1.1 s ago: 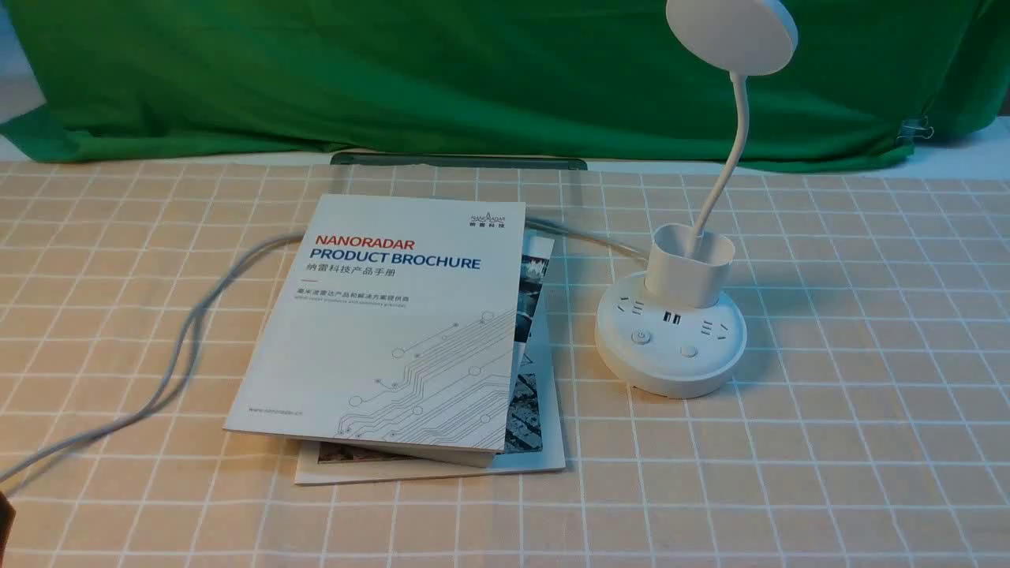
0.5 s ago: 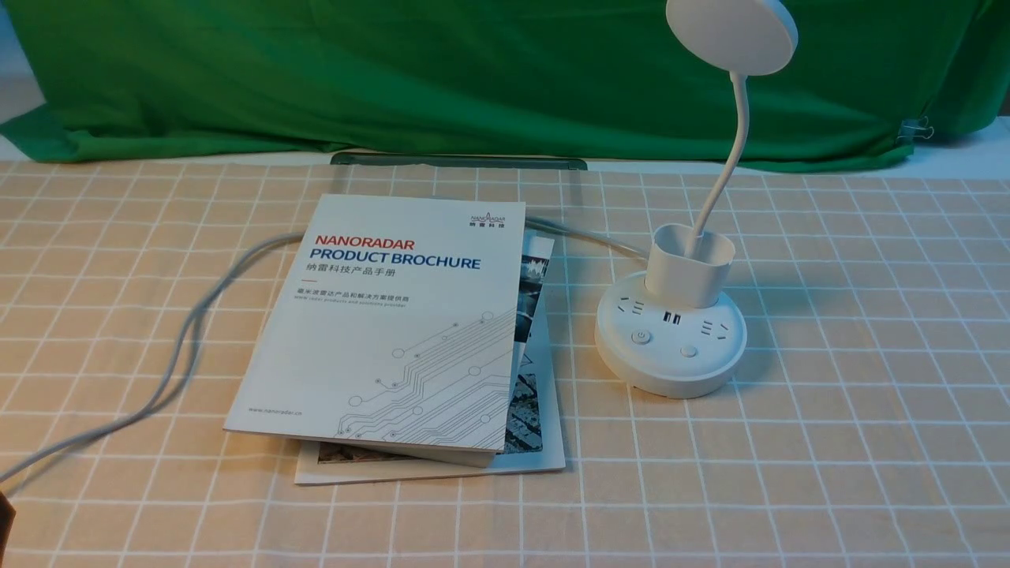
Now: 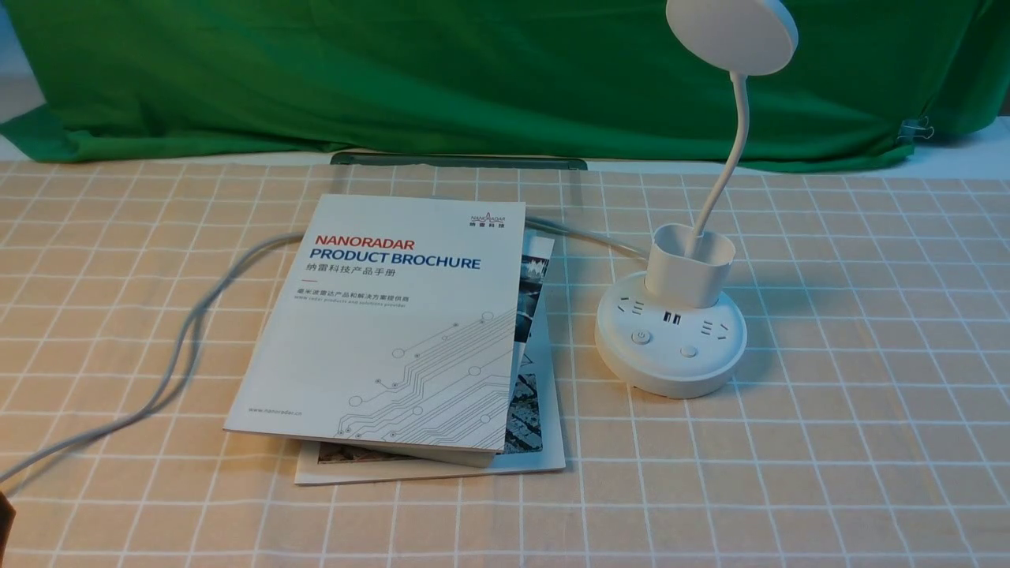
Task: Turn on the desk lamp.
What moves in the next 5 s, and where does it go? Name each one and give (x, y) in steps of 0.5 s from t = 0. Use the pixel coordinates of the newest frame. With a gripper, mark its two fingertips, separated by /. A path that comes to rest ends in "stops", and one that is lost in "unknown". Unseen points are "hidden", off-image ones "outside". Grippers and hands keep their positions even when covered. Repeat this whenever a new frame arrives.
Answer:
robot's right gripper: outside outside outside outside (798, 314)/(801, 312) (699, 336)/(701, 335) (687, 340)/(689, 338) (690, 344)/(692, 342) (687, 357)/(689, 355) (686, 355)/(688, 353) (771, 256)/(775, 254)

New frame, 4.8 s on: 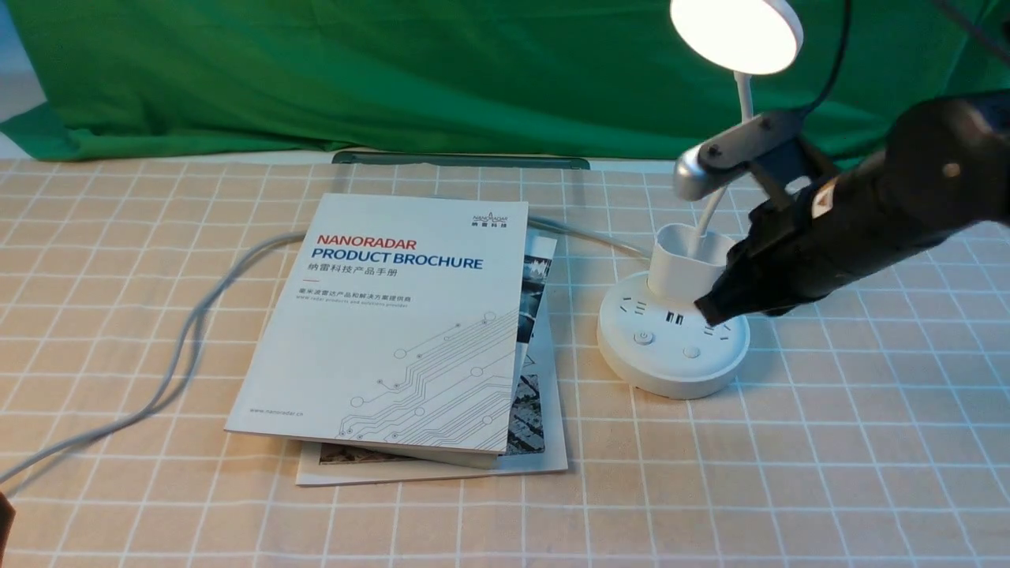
robot's right gripper: (726, 291)/(729, 289) (901, 229)/(911, 224) outside outside outside outside stops

